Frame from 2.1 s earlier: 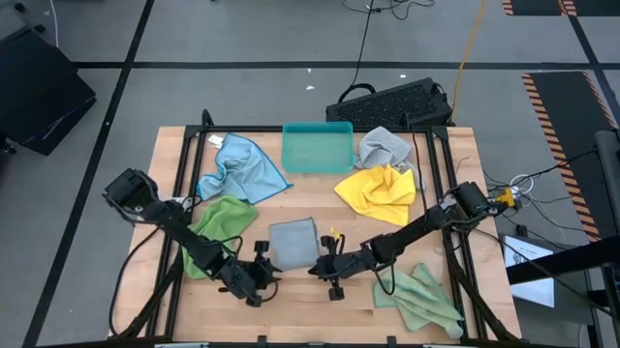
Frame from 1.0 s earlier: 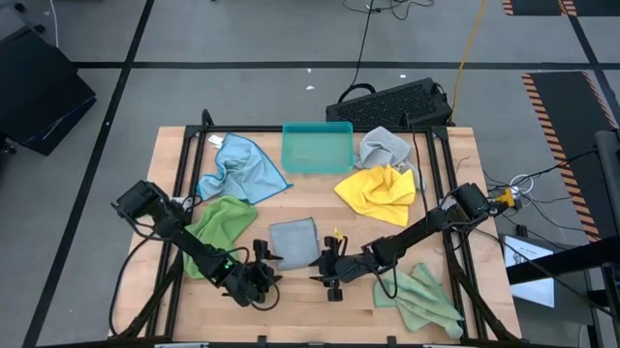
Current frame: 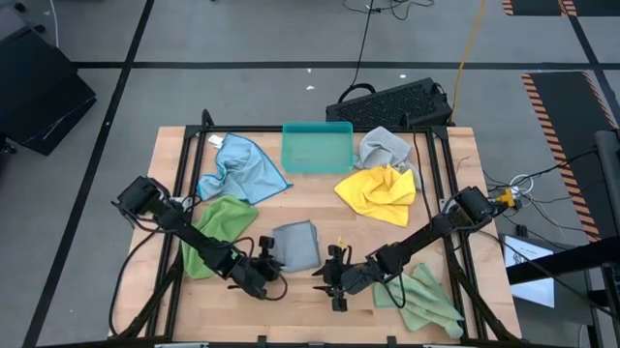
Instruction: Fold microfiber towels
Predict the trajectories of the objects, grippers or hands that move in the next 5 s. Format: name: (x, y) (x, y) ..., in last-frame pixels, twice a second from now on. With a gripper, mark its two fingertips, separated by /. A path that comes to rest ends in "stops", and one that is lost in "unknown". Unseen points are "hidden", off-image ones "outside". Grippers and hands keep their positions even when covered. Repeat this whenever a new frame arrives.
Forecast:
folded blue-gray microfiber towel: (295, 246) (294, 249) (293, 251) (293, 252) (293, 253) (294, 254) (295, 256) (295, 258) (297, 260) (299, 263) (301, 266)
robot's left gripper: (281, 265)/(281, 266) (283, 266)/(283, 266) (282, 270)/(282, 271) (282, 271)/(282, 271) (283, 271)/(283, 272) (284, 272)/(284, 273) (282, 275)/(282, 275) (282, 274)/(282, 276) (284, 276)/(284, 276) stops
robot's right gripper: (312, 286)/(312, 275) (307, 274)/(309, 263) (310, 285)/(311, 266) (310, 282)/(310, 263) (308, 275)/(308, 261) (307, 270)/(307, 269) (309, 283)/(309, 272) (312, 288)/(313, 273) (308, 294)/(309, 278) (304, 288)/(308, 269) (309, 296)/(313, 277)

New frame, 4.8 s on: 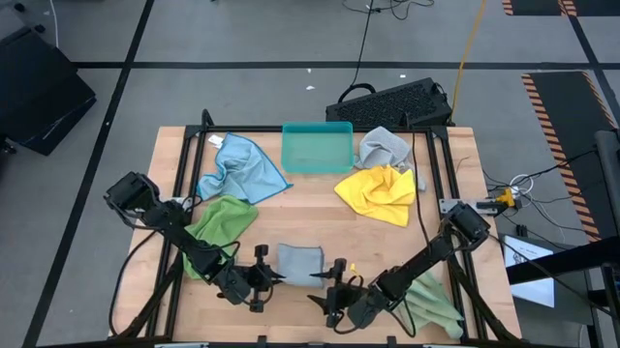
folded blue-gray microfiber towel: (300, 265) (301, 267) (301, 267) (302, 266) (303, 266) (303, 269) (300, 277) (300, 283) (302, 280) (298, 293) (296, 300)
robot's left gripper: (286, 280)/(286, 280) (287, 281)/(287, 281) (287, 280)/(287, 282) (287, 280)/(287, 280) (284, 281)/(284, 281) (286, 276)/(286, 276) (285, 297)/(285, 298) (285, 290)/(284, 291) (285, 294)/(285, 295) (280, 315)/(279, 316) (285, 290)/(285, 291)
robot's right gripper: (308, 294)/(311, 275) (311, 295)/(314, 276) (314, 291)/(317, 272) (310, 289)/(312, 277) (310, 288)/(310, 287) (305, 285)/(305, 284) (308, 300)/(308, 299) (308, 301)/(308, 300) (308, 302)/(308, 302) (309, 315)/(309, 315) (309, 298)/(309, 298)

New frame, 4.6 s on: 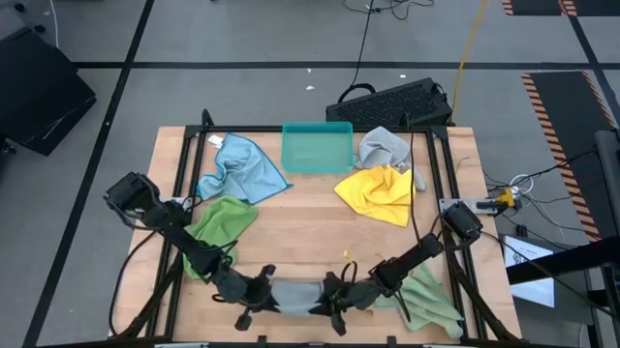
folded blue-gray microfiber towel: (296, 297) (296, 300) (296, 304) (297, 303) (300, 283) (304, 263) (302, 266) (299, 280) (302, 277) (307, 277) (303, 281)
robot's left gripper: (281, 310)/(281, 311) (282, 303)/(282, 304) (282, 297)/(282, 297) (278, 315)/(278, 316) (281, 306)/(280, 307) (289, 274)/(288, 275) (289, 268)/(289, 269) (284, 286)/(283, 288) (288, 280)/(287, 280) (294, 277)/(294, 278) (291, 286)/(291, 287)
robot's right gripper: (308, 311)/(308, 310) (308, 305)/(308, 304) (309, 308)/(310, 307) (310, 324)/(310, 323) (308, 318)/(308, 318) (311, 285)/(311, 284) (315, 271)/(315, 271) (312, 288)/(312, 287) (313, 290)/(313, 289) (311, 295)/(311, 295) (309, 293)/(309, 293)

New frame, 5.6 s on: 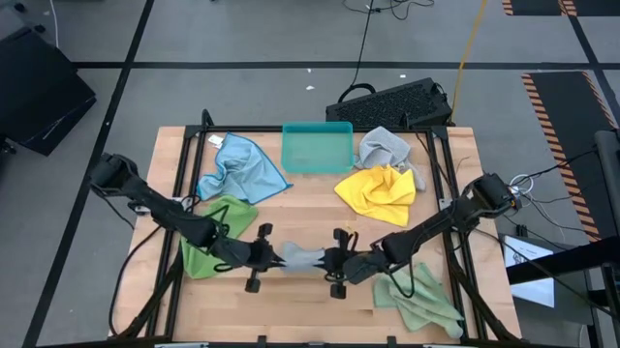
folded blue-gray microfiber towel: (301, 258) (306, 270) (308, 281) (307, 286) (309, 276) (308, 257) (306, 237) (307, 228) (312, 244) (312, 235) (311, 218)
robot's left gripper: (287, 265)/(286, 265) (288, 287)/(288, 288) (290, 289)/(289, 291) (290, 305)/(289, 306) (296, 269)/(296, 269) (291, 251)/(291, 252) (290, 237)/(290, 238) (288, 222)/(288, 222) (294, 248)/(294, 249) (298, 239)/(298, 239) (296, 208)/(296, 209)
robot's right gripper: (314, 264)/(314, 263) (319, 286)/(319, 286) (319, 293)/(319, 292) (318, 300)/(318, 299) (314, 276)/(314, 275) (320, 246)/(320, 245) (316, 229)/(317, 229) (317, 217)/(317, 216) (323, 243)/(323, 242) (319, 230)/(319, 229) (316, 206)/(316, 205)

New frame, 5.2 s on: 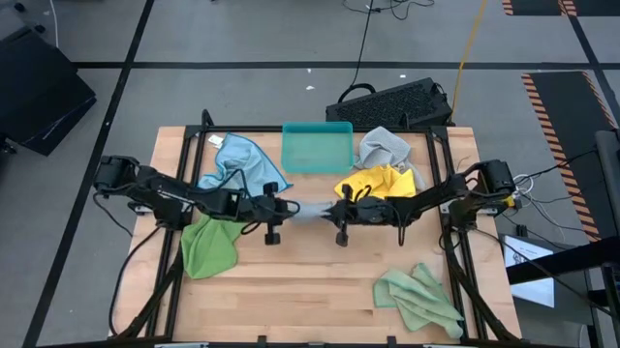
folded blue-gray microfiber towel: (310, 212) (309, 220) (308, 228) (308, 233) (311, 234) (313, 235) (315, 236) (315, 236) (315, 237) stops
robot's left gripper: (293, 215)/(293, 216) (294, 238)/(293, 238) (290, 241)/(290, 243) (286, 243)/(286, 243) (287, 242)/(287, 242) (287, 236)/(287, 237) (289, 249)/(288, 256) (296, 243)/(294, 265) (294, 244)/(293, 260) (297, 244)/(296, 251) (297, 252)/(297, 253)
robot's right gripper: (318, 215)/(318, 214) (323, 240)/(323, 239) (320, 246)/(320, 245) (320, 249)/(320, 248) (321, 249)/(321, 248) (323, 250)/(323, 250) (322, 250)/(322, 249) (321, 250)/(321, 249) (321, 250)/(321, 249) (321, 250)/(321, 249) (321, 257)/(321, 252)

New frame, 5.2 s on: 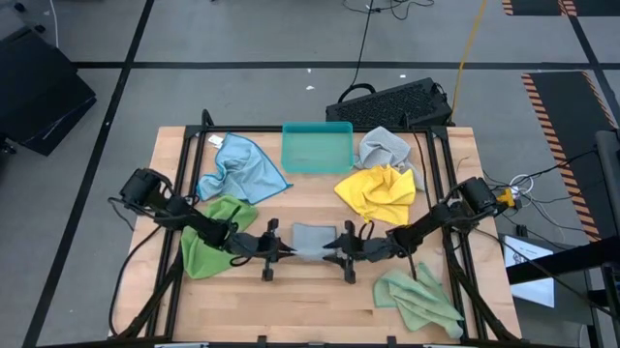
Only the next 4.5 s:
folded blue-gray microfiber towel: (314, 242) (312, 247) (310, 253) (308, 258) (309, 260) (307, 259) (305, 256) (306, 249) (306, 243) (306, 242)
robot's left gripper: (297, 254)/(297, 255) (297, 255)/(297, 256) (295, 257)/(295, 258) (290, 279)/(290, 279) (292, 262)/(291, 262) (288, 268)/(288, 269) (287, 257)/(287, 258) (288, 247)/(289, 254) (289, 239)/(290, 250) (289, 241)/(290, 247)
robot's right gripper: (323, 258)/(323, 248) (324, 258)/(325, 255) (324, 259)/(324, 258) (325, 275)/(325, 275) (325, 266)/(325, 265) (319, 257)/(319, 256) (320, 249)/(320, 249) (319, 247)/(322, 238) (319, 242)/(321, 234) (311, 242)/(311, 240)

